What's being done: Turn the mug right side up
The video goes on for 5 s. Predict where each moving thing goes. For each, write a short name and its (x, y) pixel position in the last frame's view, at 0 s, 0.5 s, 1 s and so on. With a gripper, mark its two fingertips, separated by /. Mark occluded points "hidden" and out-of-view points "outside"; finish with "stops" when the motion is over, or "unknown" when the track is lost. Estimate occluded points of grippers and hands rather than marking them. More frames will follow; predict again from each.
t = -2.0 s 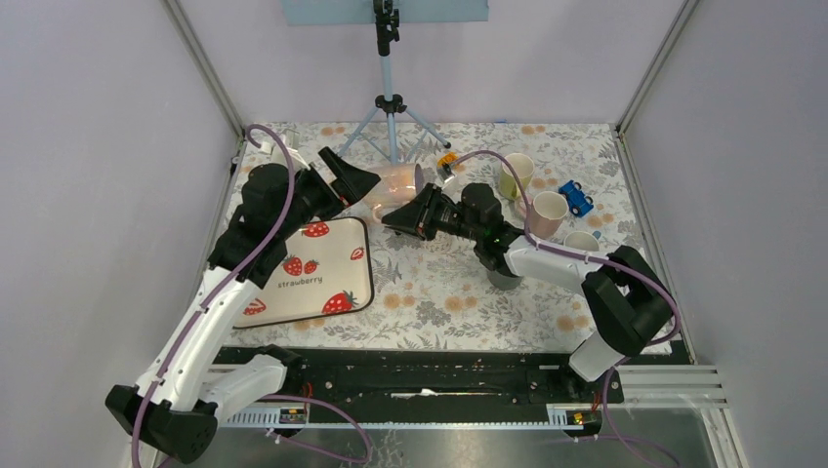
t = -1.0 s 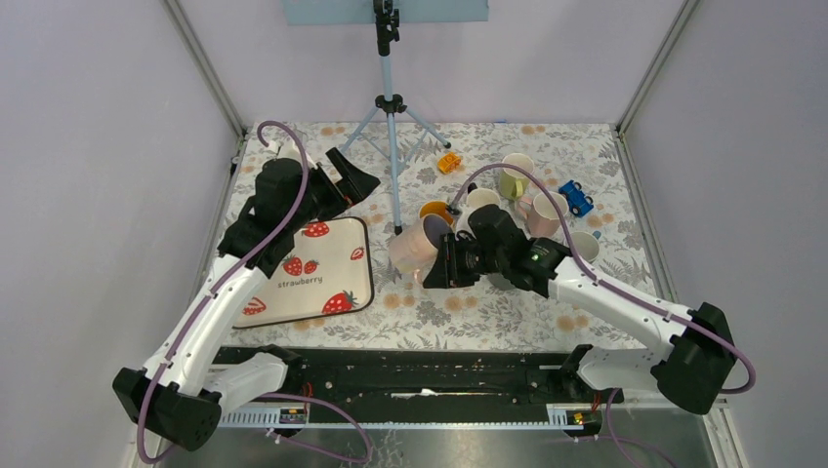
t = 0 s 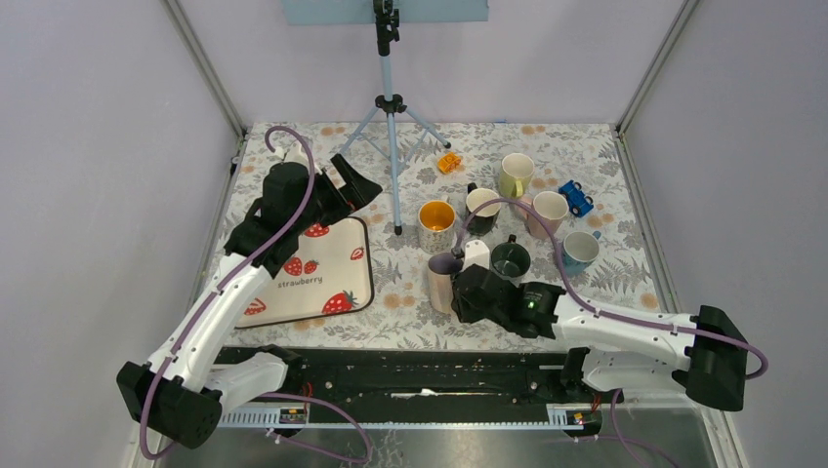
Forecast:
tall peach-pink mug: (445, 281) (449, 274) (457, 270) (461, 267) (463, 265) stops
left gripper: (382, 189)/(336, 155) (383, 195)/(338, 159) (384, 198)/(341, 162) (381, 201)/(341, 166) (373, 206)/(335, 170) (366, 210)/(330, 174) (358, 215)/(325, 178) (325, 229)/(304, 191) (270, 251)/(271, 212) (240, 262)/(255, 224) (243, 257)/(264, 221)
right gripper: (453, 303)/(457, 310) (450, 299)/(456, 307) (443, 302)/(452, 309) (441, 303)/(454, 309) (446, 301)/(462, 305) (452, 299)/(471, 301) (457, 297)/(479, 297) (458, 295)/(481, 293) (455, 294)/(477, 289) stops

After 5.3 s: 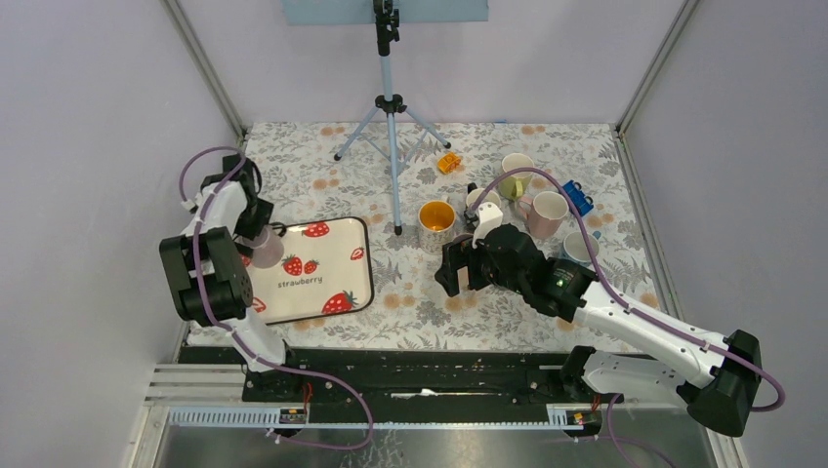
mauve mug with black handle: (265, 248) (282, 251) (284, 254) (282, 257) (274, 260) (271, 262) (269, 262) (269, 262) (269, 262) (269, 259) hidden
left gripper: (246, 255)/(269, 220) (263, 259)/(296, 225) (269, 265)/(301, 232) (280, 271)/(304, 243) (281, 276)/(300, 255) (287, 274)/(301, 258) (291, 274)/(301, 262) (292, 274)/(301, 263) (292, 272)/(299, 263) (291, 268)/(298, 262) (296, 252)/(302, 247)

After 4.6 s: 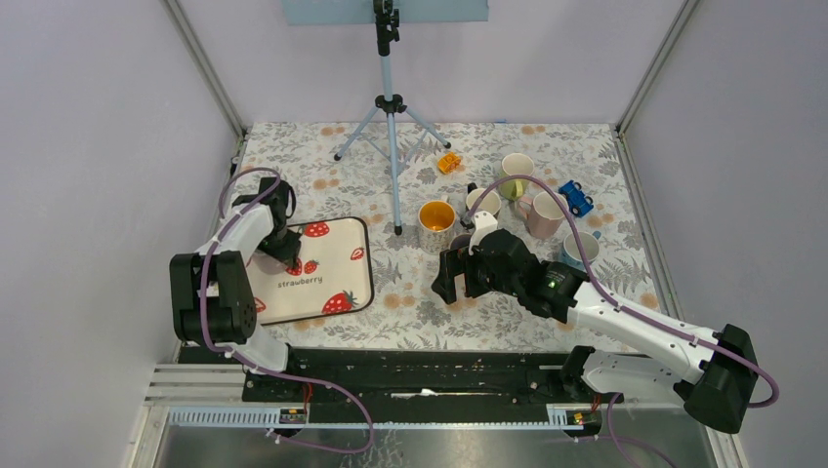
mauve mug with black handle: (269, 257) hidden (340, 184) (361, 168) (397, 151) (421, 154) (427, 156) (427, 154) (428, 155) (432, 166) (429, 179)
left gripper: (291, 265)/(298, 260) (298, 247)/(304, 242) (336, 223)/(340, 217) (373, 198)/(374, 193) (404, 187)/(404, 182) (424, 194)/(424, 189) (431, 197)/(431, 193) (434, 196)/(434, 191) (436, 195)/(436, 191) (441, 205)/(440, 200) (440, 219)/(438, 213)
right gripper: (448, 303)/(471, 296) (445, 299)/(470, 294) (427, 257)/(458, 267) (419, 224)/(451, 239) (424, 203)/(444, 214) (429, 192)/(436, 199) (431, 187)/(435, 194) (434, 184)/(436, 191) (436, 185)/(438, 190) (438, 193)/(441, 198) (436, 204)/(439, 209)

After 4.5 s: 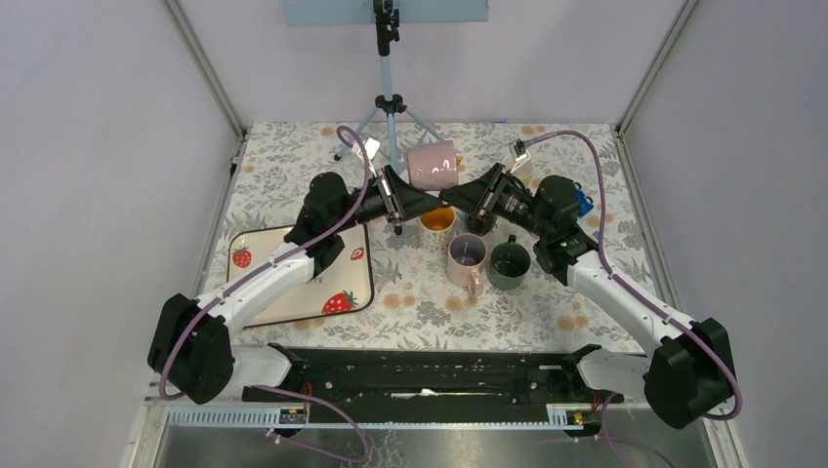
mauve mug with black handle: (432, 167) (429, 180) (426, 193) (423, 207) (416, 234) (415, 258) (420, 269) (422, 272) stops
left gripper: (441, 206)/(440, 200) (439, 220)/(438, 214) (438, 235)/(436, 228) (436, 249)/(433, 241) (427, 275)/(424, 268) (422, 293)/(419, 286) (422, 298)/(418, 291) (420, 299)/(417, 292) (415, 298)/(412, 291) (413, 288)/(409, 281) (410, 262)/(399, 251)
right gripper: (439, 194)/(441, 199) (436, 205)/(439, 210) (433, 215)/(437, 221) (431, 226)/(435, 232) (423, 254)/(428, 261) (424, 280)/(429, 288) (431, 294)/(437, 300) (433, 298)/(440, 303) (433, 300)/(443, 305) (429, 312)/(444, 301) (427, 305)/(420, 263)

